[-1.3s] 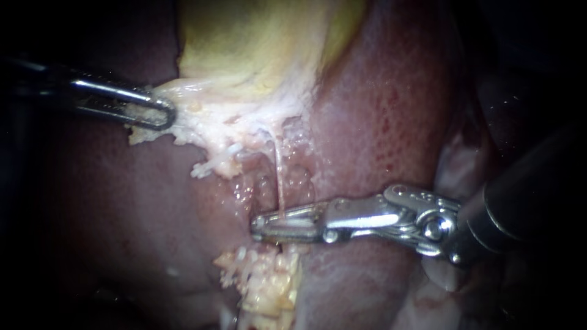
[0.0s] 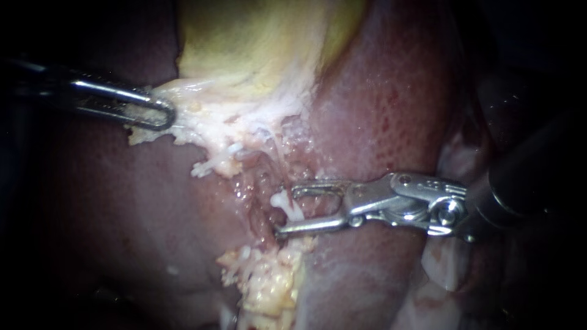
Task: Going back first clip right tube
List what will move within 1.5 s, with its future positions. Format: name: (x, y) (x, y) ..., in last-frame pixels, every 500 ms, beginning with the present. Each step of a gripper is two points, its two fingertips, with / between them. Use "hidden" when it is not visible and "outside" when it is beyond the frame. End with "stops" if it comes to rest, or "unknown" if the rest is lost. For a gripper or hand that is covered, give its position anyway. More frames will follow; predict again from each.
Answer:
yellow-green gallbladder with pale neck: (254, 72) (254, 72) (254, 72) (267, 75)
left gripper: (174, 114)/(171, 123) (172, 115)/(169, 124) (172, 115)/(169, 124) (201, 127)/(196, 136)
right gripper: (293, 190)/(277, 233) (316, 187)/(315, 238) (336, 174)/(341, 230) (346, 166)/(350, 225)

